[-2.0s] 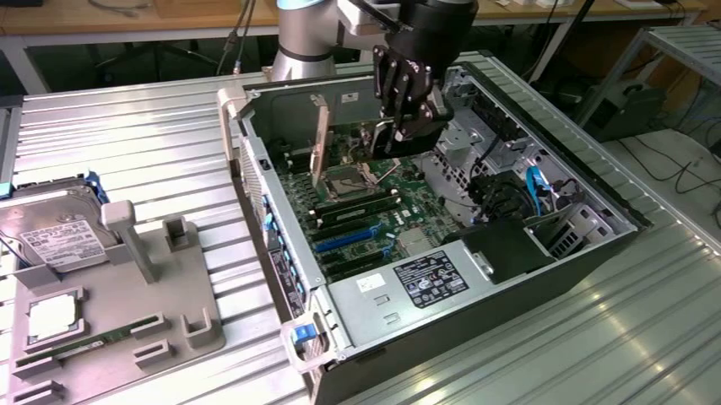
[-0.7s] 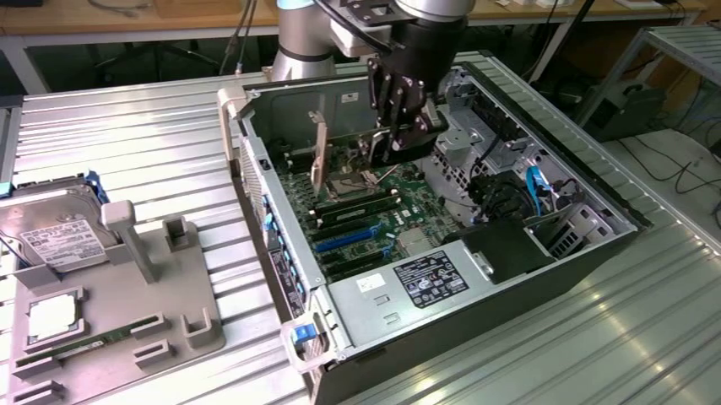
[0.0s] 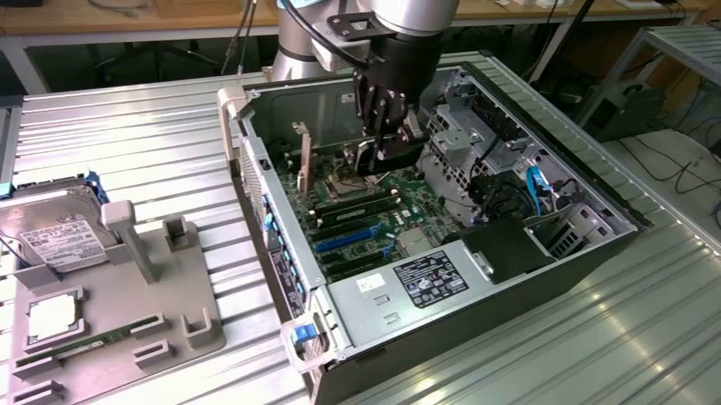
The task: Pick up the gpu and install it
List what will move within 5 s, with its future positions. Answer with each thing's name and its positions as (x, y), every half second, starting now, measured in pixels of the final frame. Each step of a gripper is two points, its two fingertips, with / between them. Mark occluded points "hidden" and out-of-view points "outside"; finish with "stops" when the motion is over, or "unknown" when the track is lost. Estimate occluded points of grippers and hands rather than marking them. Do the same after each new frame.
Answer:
graphics card with metal bracket: (360, 161) (360, 166) (359, 171) (358, 176) (357, 180) (356, 185) (355, 188) (354, 192) (353, 195) (352, 200) (351, 204)
gripper: (371, 157)/(377, 167) (370, 163)/(376, 173) (371, 168)/(377, 178) (367, 174)/(373, 184) (366, 179)/(371, 189) (365, 182)/(370, 192) (364, 186)/(369, 197) (362, 189)/(368, 199) (362, 194)/(368, 204) (362, 198)/(368, 208) (361, 202)/(367, 212)

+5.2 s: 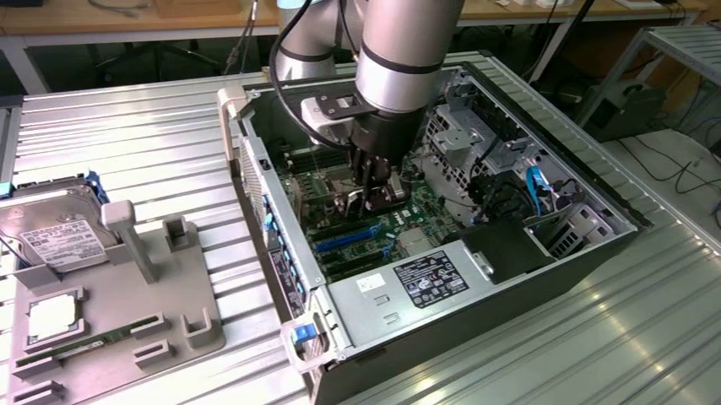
graphics card with metal bracket: (350, 206) (349, 209) (347, 214) (346, 216) (345, 219) (344, 220) (341, 224) stops
gripper: (361, 203)/(366, 213) (359, 206)/(364, 217) (357, 209)/(363, 220) (356, 211)/(361, 221) (355, 214)/(360, 224) (353, 216)/(359, 226) (351, 222)/(356, 232) (346, 225)/(351, 235) stops

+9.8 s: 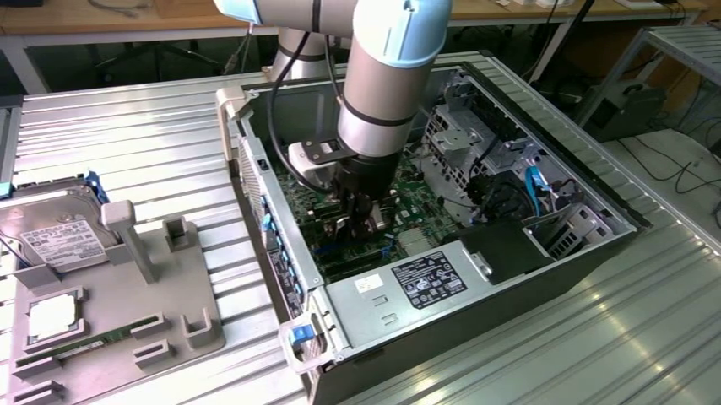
gripper: (344, 231)/(349, 241) (344, 231)/(349, 241) (344, 231)/(349, 241) (344, 231)/(349, 240) (344, 227)/(351, 241) (345, 220)/(353, 234) (346, 214)/(354, 228) (348, 207)/(356, 221) (349, 203)/(357, 217) (350, 205)/(355, 215) (353, 210)/(353, 210)

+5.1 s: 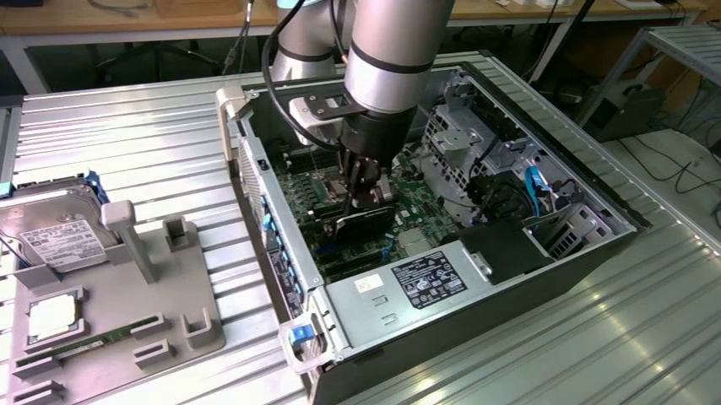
gripper: (353, 210)/(353, 210) (353, 210)/(353, 210) (340, 214)/(340, 214) (326, 218)/(326, 218) (316, 221)/(316, 221) stops

